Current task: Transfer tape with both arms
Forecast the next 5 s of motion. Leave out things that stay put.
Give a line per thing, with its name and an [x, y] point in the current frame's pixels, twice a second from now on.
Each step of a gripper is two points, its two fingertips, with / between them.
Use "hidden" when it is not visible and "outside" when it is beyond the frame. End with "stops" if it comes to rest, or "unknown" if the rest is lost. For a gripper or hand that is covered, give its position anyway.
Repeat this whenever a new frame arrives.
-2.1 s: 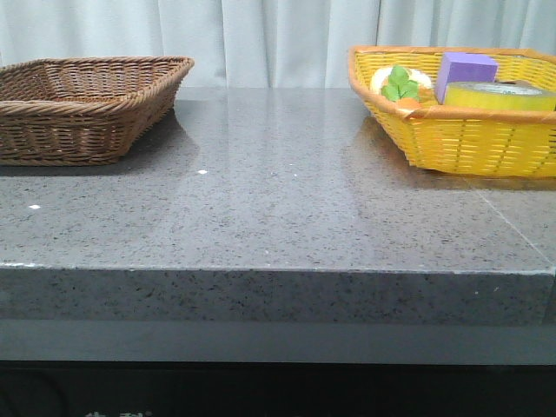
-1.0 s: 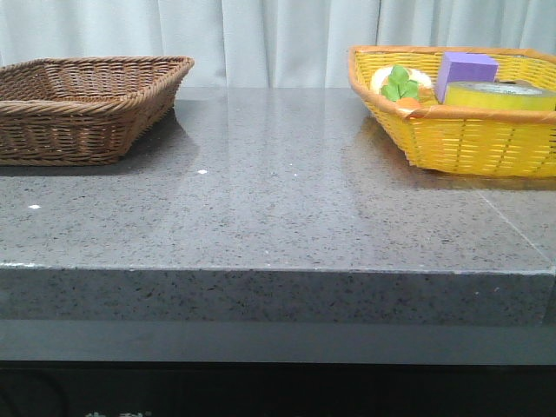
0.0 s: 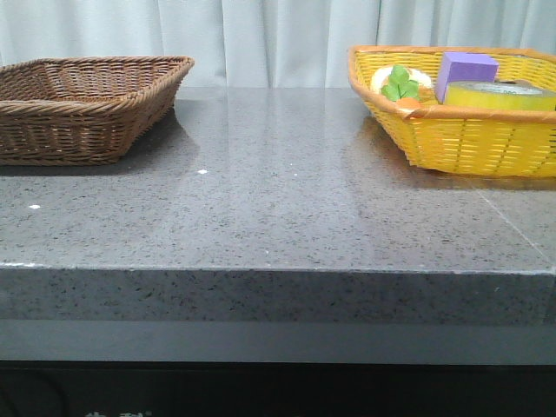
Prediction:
yellow tape roll: [500, 110] [500, 110] [500, 110] [500, 110] [500, 110] [500, 110] [500, 110] [502, 102] [486, 53] [380, 20] [245, 107]
robot's right gripper: outside outside outside outside outside outside [514, 96]/outside [525, 119]/[545, 120] [542, 48]/outside outside [276, 101]/[294, 97]

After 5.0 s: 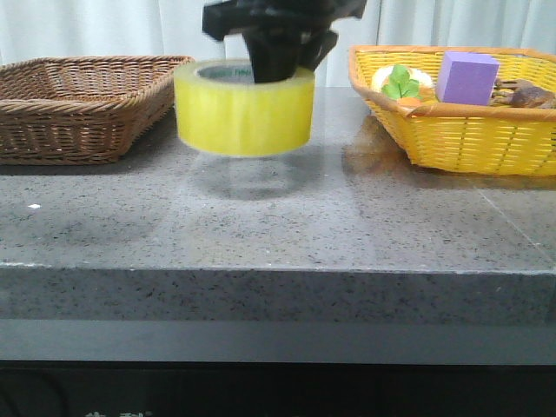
yellow tape roll: [244, 108] [252, 153] [253, 156] [253, 156] [253, 156] [253, 156] [253, 156] [253, 156] [253, 156] [253, 144] [231, 76]
robot's left gripper: outside outside outside outside outside outside outside outside/[262, 6] [264, 125]/[296, 138] [274, 163]/[289, 169] [270, 70]/[284, 73]
robot's right gripper: [276, 102]/[294, 97] [268, 130]/[301, 119] [283, 8]/[324, 12] outside outside stops

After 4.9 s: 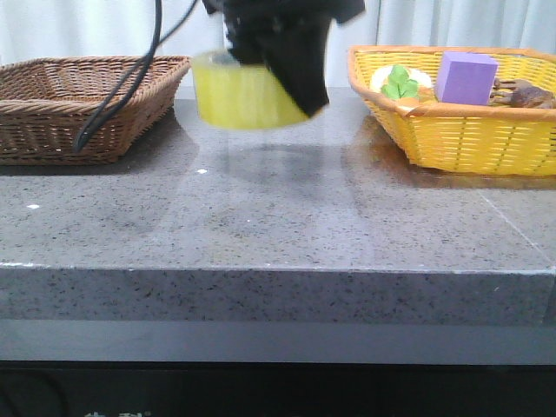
yellow tape roll: [253, 89] [138, 22] [64, 68] [66, 100] stops
robot's left gripper: [280, 96]/[293, 100] [168, 26]/[181, 28] [75, 61]/[88, 63] [76, 88]/[106, 92] [62, 41]/[97, 42] outside outside outside outside outside outside

